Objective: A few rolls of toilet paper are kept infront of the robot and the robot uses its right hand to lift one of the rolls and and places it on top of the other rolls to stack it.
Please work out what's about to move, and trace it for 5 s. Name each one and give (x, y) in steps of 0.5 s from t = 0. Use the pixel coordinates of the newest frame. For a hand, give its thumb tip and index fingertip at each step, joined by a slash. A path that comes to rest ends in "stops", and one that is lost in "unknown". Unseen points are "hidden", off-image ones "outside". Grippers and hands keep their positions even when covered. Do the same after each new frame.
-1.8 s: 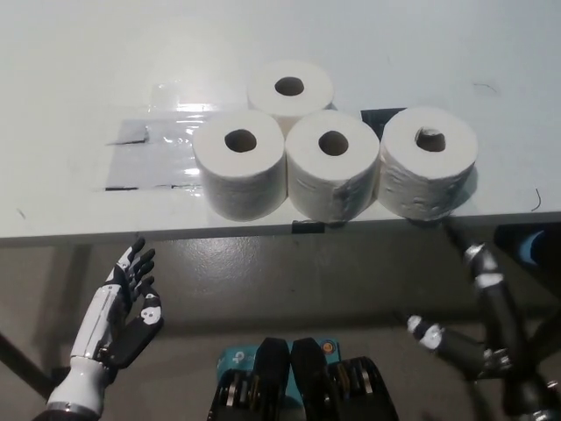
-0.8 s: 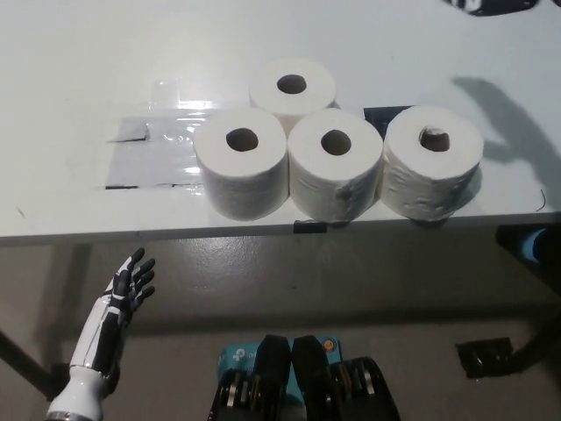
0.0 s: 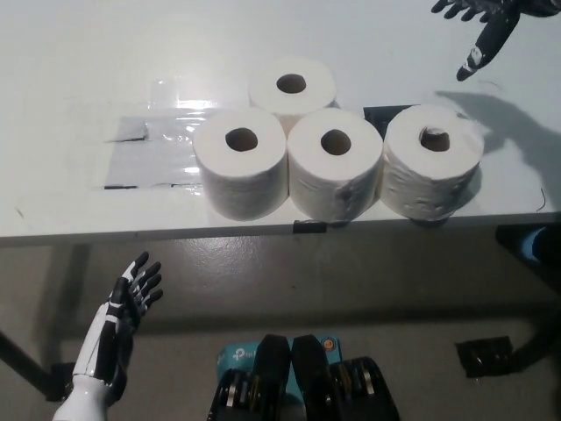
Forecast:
left robot hand: (122, 280)/(146, 253) (121, 279)/(145, 252) (120, 278)/(145, 251) (120, 277)/(145, 250) (120, 276)/(145, 249) (120, 275)/(145, 247) (119, 273)/(145, 246) (119, 272)/(144, 245) (119, 269)/(144, 241) (119, 266)/(144, 238) (117, 263)/(143, 234)
right robot hand: (459, 78)/(432, 11) (459, 103)/(423, 38) (454, 125)/(414, 65) (451, 133)/(411, 74) (450, 137)/(409, 76) (447, 139)/(406, 75) (445, 138)/(406, 72) (444, 139)/(406, 74) (435, 149)/(400, 83) (430, 158)/(396, 100) (424, 159)/(402, 116)

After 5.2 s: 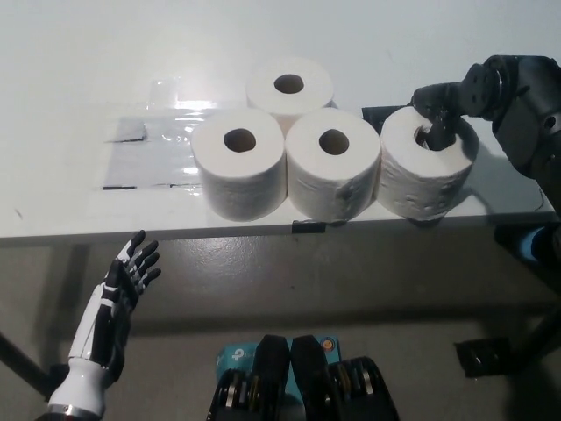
white toilet paper roll: (428, 162) (426, 153) (432, 129) (436, 71) (418, 34) (368, 29) (339, 75) (330, 81) (323, 84) (321, 84) (317, 84)
left robot hand: (117, 261)/(142, 232) (112, 260)/(138, 231) (107, 258)/(133, 228) (103, 263)/(129, 233) (101, 275)/(126, 246) (100, 277)/(126, 248) (100, 277)/(125, 248) (101, 276)/(127, 248) (101, 275)/(127, 246) stops
right robot hand: (422, 158)/(407, 121) (419, 146)/(409, 109) (429, 124)/(418, 77) (437, 67)/(431, 11) (422, 28)/(418, 0) (372, 21)/(368, 0) (343, 64)/(337, 3) (331, 76)/(323, 14) (323, 80)/(314, 18) (315, 79)/(293, 18) (310, 75)/(280, 7)

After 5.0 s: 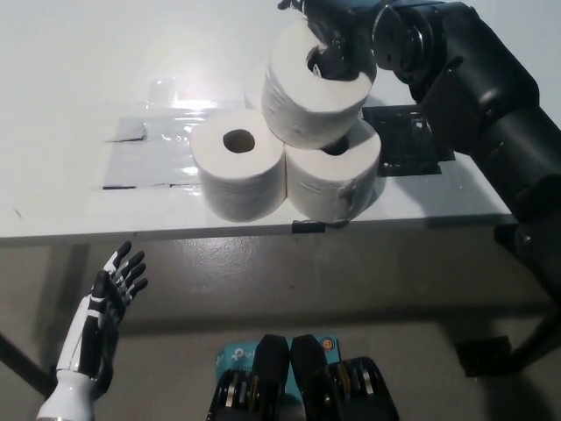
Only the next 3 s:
left robot hand: (103, 272)/(128, 243) (104, 271)/(129, 242) (105, 265)/(131, 236) (110, 243)/(136, 215) (114, 238)/(139, 213) (117, 234)/(141, 209) (120, 235)/(144, 208)
right robot hand: (310, 75)/(280, 7) (291, 36)/(276, 0) outside outside outside (477, 262)/(546, 179) (416, 298)/(485, 211)

